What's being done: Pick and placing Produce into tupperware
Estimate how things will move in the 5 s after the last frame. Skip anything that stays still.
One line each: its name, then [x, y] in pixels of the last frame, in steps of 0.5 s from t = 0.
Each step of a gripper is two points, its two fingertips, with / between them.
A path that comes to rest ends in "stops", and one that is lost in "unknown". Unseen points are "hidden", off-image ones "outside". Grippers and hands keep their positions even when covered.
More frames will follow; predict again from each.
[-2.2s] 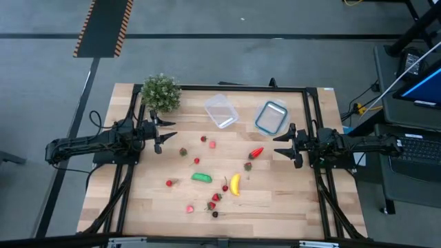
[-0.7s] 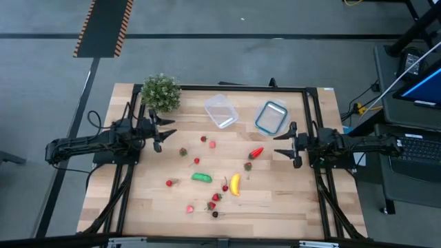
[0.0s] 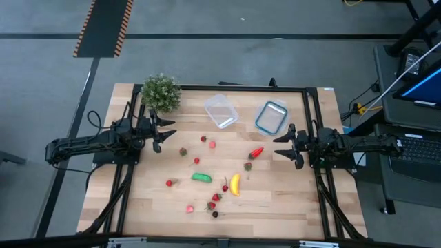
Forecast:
robot's left gripper: [176, 123]/[177, 131] [176, 123]/[177, 131] [176, 123]/[177, 130] [178, 126]/[179, 134] [188, 132]/[188, 140] [192, 137]/[192, 145] [191, 142]/[191, 150] stops
robot's right gripper: [275, 152]/[273, 142] [275, 151]/[273, 141] [275, 148]/[274, 138] [276, 145]/[275, 135] [274, 141]/[274, 130] [260, 145]/[260, 134] [254, 150]/[255, 139] [256, 158]/[255, 148] [256, 160]/[255, 150] stops

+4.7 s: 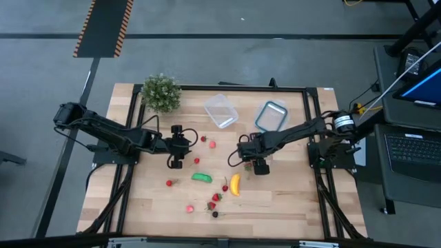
red toy chili pepper: hidden hidden hidden hidden hidden [253, 134] [251, 139] [247, 136] [243, 129] [239, 123] [226, 114]
robot's right gripper: [256, 162]/[254, 152] [255, 160]/[255, 153] [254, 158]/[254, 154] [252, 155]/[252, 152] [249, 145]/[249, 142] [249, 135]/[250, 132] [246, 140]/[246, 137] [245, 133]/[246, 129] [246, 126]/[248, 123] [234, 122]/[235, 119] [222, 115]/[223, 112]

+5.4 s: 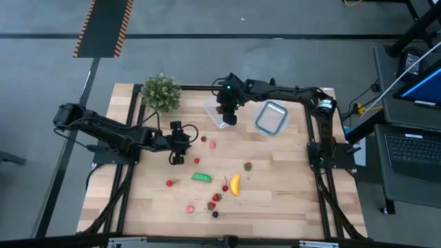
robot's right gripper: [219, 114]/[220, 111] [223, 119]/[222, 116] [226, 121]/[225, 118] [226, 122]/[225, 117] [226, 122]/[225, 117] [225, 123]/[224, 116] [218, 117]/[218, 109] [220, 122]/[219, 114] [227, 125]/[226, 116] [242, 136]/[241, 126] [255, 142]/[255, 133]

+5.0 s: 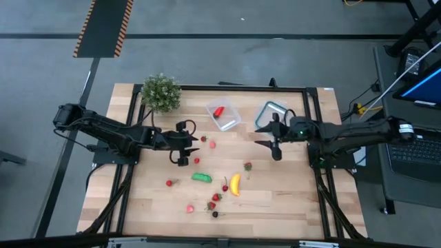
green toy pea pod: [202, 178] [202, 178] [202, 178] [202, 178] [202, 178] [202, 178] hidden hidden hidden [202, 170] [202, 165]
robot's left gripper: [199, 141]/[200, 148] [200, 144]/[200, 152] [202, 151]/[201, 159] [205, 161]/[204, 169] [203, 174]/[201, 183] [202, 172]/[200, 180] [201, 175]/[199, 183] [201, 176]/[200, 181] [200, 175]/[199, 179] [202, 166]/[201, 171] [202, 160]/[202, 165]
robot's right gripper: [255, 142]/[255, 133] [259, 144]/[260, 135] [259, 144]/[259, 135] [260, 146]/[260, 137] [260, 148]/[261, 139] stops

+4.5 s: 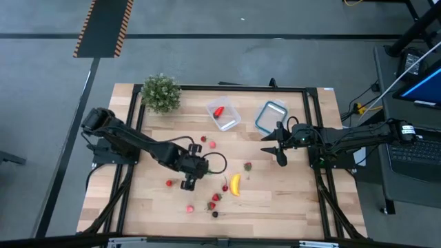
green toy pea pod: [202, 170] [202, 165] [203, 160] [203, 155] [203, 147] [206, 143] [218, 130] [223, 120] [227, 111] stops
robot's left gripper: [202, 166]/[201, 171] [202, 160]/[202, 165] [206, 161]/[205, 166] [206, 153]/[205, 158] [205, 145]/[206, 150] [209, 142]/[209, 147] [221, 129]/[221, 133] [225, 115]/[226, 119] [225, 112]/[226, 116] [225, 113]/[226, 116] [220, 113]/[222, 116]

